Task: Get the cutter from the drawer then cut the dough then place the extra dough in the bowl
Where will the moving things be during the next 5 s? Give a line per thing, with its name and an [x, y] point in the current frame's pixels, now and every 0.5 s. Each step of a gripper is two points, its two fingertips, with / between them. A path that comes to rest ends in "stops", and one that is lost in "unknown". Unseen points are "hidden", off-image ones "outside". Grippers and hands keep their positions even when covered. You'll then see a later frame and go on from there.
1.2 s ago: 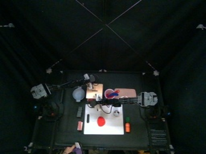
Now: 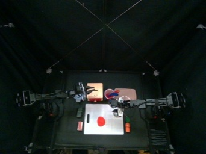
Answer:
round metal dough cutter: [117, 113] [117, 113] [112, 114] [107, 115] [105, 117] [103, 119] [102, 121] stops
left gripper: [95, 90]/[94, 87] [92, 100]/[91, 98] [91, 103]/[90, 101] [91, 103]/[90, 101] [90, 104]/[90, 102] [90, 106]/[90, 103] [90, 107]/[90, 105] [94, 115]/[94, 110] [99, 123]/[99, 117] [99, 123]/[99, 118] [100, 122]/[100, 120]
right gripper: [112, 111]/[113, 108] [114, 113]/[115, 112] [111, 115]/[111, 113] [106, 116]/[106, 114] [104, 117]/[104, 116] [103, 119]/[102, 118] [101, 121]/[101, 120] [102, 121]/[101, 119] stops

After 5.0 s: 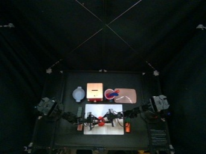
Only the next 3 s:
left gripper: [100, 122]/[100, 120] [100, 122]/[100, 121] [100, 122]/[100, 121] [100, 122]/[100, 121] [100, 122]/[100, 121] [99, 122]/[99, 119] [96, 119]/[97, 116]

